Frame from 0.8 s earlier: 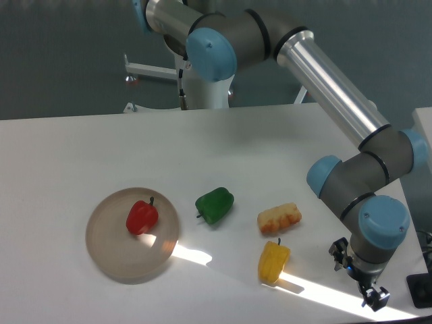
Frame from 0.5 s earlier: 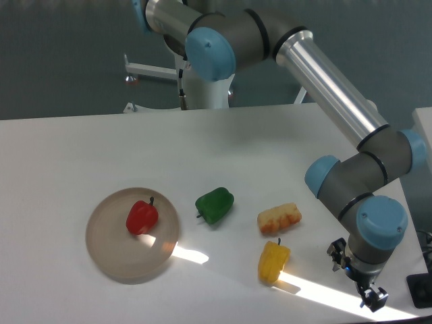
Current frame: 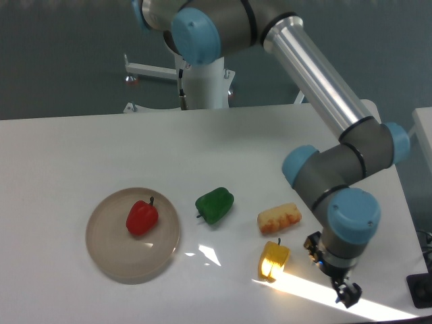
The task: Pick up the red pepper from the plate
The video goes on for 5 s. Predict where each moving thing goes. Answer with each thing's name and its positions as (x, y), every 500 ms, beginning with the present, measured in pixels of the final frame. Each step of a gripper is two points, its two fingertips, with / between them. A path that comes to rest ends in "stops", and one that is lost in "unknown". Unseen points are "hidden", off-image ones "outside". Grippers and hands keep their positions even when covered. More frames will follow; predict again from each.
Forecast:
red bell pepper: (142, 217) (142, 217) (142, 217) (142, 217) (142, 217) (142, 217) (142, 217) (142, 217) (142, 218) (142, 219) (161, 216)
gripper: (337, 300)/(313, 265) (281, 273)/(258, 238) (197, 241)/(172, 212) (174, 219)/(144, 198) (167, 226)/(137, 208) (161, 222)/(130, 205) (160, 221)/(130, 204) (160, 222)/(130, 206) (155, 221)/(130, 207) (151, 220)/(134, 211) (159, 218)/(146, 210)

